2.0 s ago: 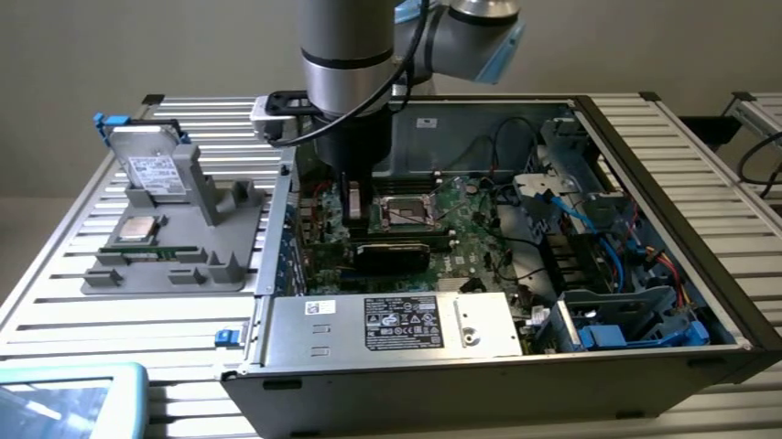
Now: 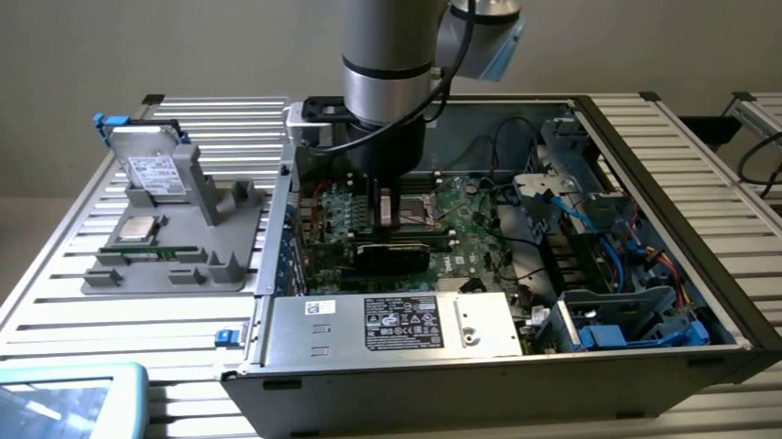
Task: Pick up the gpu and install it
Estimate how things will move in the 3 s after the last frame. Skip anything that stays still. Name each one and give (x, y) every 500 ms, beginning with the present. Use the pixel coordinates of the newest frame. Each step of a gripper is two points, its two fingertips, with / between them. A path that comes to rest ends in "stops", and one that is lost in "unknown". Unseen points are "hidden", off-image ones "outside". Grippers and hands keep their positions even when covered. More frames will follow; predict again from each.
gripper: (380, 236)/(380, 236) (380, 239)/(380, 239) (379, 241)/(379, 242) (378, 237)/(378, 237) (376, 229)/(376, 230) (374, 220)/(374, 220) (374, 219)/(374, 219)

